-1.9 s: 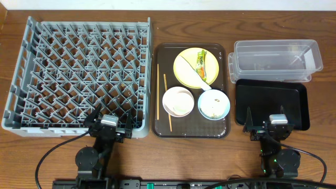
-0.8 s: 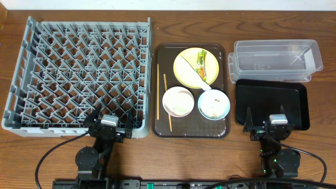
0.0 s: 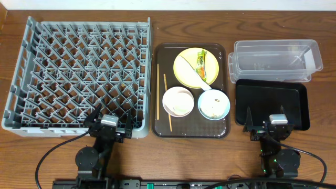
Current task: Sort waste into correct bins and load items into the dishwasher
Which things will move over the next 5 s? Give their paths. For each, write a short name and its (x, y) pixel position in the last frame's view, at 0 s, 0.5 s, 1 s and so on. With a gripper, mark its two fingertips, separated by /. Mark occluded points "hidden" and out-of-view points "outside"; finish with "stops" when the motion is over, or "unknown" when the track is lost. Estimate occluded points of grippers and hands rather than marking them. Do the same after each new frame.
robot's left gripper: (102, 104)/(130, 111) (102, 104)/(130, 111) (102, 104)/(130, 110) (103, 104)/(130, 108) (109, 81)/(136, 87) (120, 81)/(143, 87) (126, 82)/(144, 78) (138, 82)/(139, 81) (139, 80)/(139, 79) (139, 78)/(139, 77) (138, 75)/(138, 75)
robot's right gripper: (249, 107)/(280, 107) (250, 107)/(281, 107) (250, 106)/(280, 106) (253, 107)/(282, 109) (257, 99)/(287, 103) (245, 93)/(275, 92) (243, 93)/(272, 91) stops

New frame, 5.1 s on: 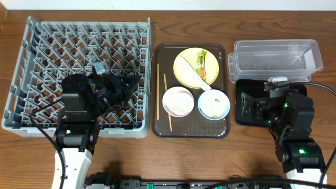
robot's right gripper: (243, 93)/(272, 91) (243, 93)/(272, 91) (243, 93)/(272, 91) (243, 93)/(272, 91) (243, 93)/(272, 91) (243, 93)/(272, 91) (243, 93)/(272, 91) (243, 93)/(272, 91) (243, 93)/(272, 91) (243, 93)/(272, 91) (242, 101)/(270, 98)

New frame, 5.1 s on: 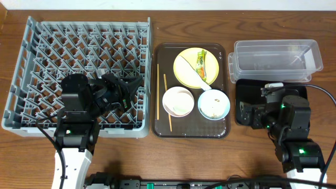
robot's left gripper: (141, 76)/(141, 75) (140, 76)/(140, 75) (138, 73)/(138, 73) (137, 71)/(138, 70) (136, 69)/(137, 69) (136, 69)/(136, 69) (125, 67)/(138, 64) (111, 73)/(133, 68) (107, 98)/(133, 93) (104, 98)/(130, 93) (104, 98)/(130, 93)
robot's right gripper: (241, 103)/(269, 101) (241, 109)/(268, 107) (242, 103)/(270, 102) (242, 100)/(270, 99) (242, 98)/(271, 96) (242, 98)/(270, 96) (242, 98)/(271, 97) (245, 97)/(274, 97) (240, 81)/(264, 80) (202, 60)/(225, 55) (181, 61)/(200, 55)

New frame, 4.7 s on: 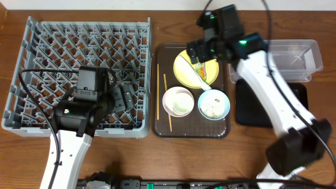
white napkin: (191, 73) (192, 73) (192, 74) (209, 58) (242, 42) (261, 62) stops
green and yellow snack wrapper: (201, 66) (201, 66) (201, 66) (201, 66) (201, 66) (201, 66) (201, 66) (201, 66) (218, 62) (240, 58) (261, 54)
robot's right gripper: (188, 51)/(210, 44) (181, 69)/(197, 64) (189, 73)/(190, 73) (194, 55)/(194, 55) (264, 40)/(264, 40) (275, 54)/(277, 58) (243, 28)/(256, 35) (199, 47)/(213, 47) (199, 67)/(207, 68) (205, 64)/(205, 64) (266, 50)/(266, 50)

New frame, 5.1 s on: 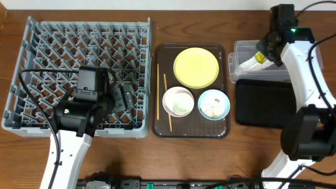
light blue bowl: (214, 104) (214, 104) (214, 104) (214, 104) (214, 104) (214, 104) (214, 105) (215, 106) (215, 106) (233, 104) (251, 103)
rice food scraps: (213, 107) (213, 107) (213, 107) (213, 107) (213, 107) (213, 107) hidden hidden (214, 109) (233, 107) (251, 105)
robot's right gripper: (272, 53)/(272, 53) (259, 46)/(273, 55) (248, 78)/(248, 78) (228, 88)/(228, 88) (224, 94)/(224, 94) (210, 101)/(224, 101) (200, 112)/(209, 110) (201, 113)/(201, 113) (201, 109)/(201, 109) (215, 89)/(215, 89) (243, 91)/(243, 91)

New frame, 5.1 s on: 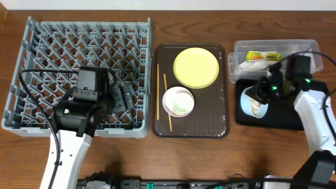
light blue bowl: (254, 102) (260, 98) (266, 94) (270, 92) (272, 91) (274, 90) (274, 90) (273, 91) (265, 93) (257, 91) (247, 79)
rice food scraps: (255, 105) (259, 108) (263, 110) (266, 112) (268, 111) stops
robot's right gripper: (247, 92)/(247, 92) (264, 93)/(264, 93) (266, 89)/(266, 89) (283, 85)/(283, 85) (282, 87)/(282, 87) (281, 83)/(281, 83) (280, 84)/(280, 84) (279, 85)/(279, 85) (273, 84)/(273, 84) (262, 82)/(262, 82) (231, 72)/(231, 72)

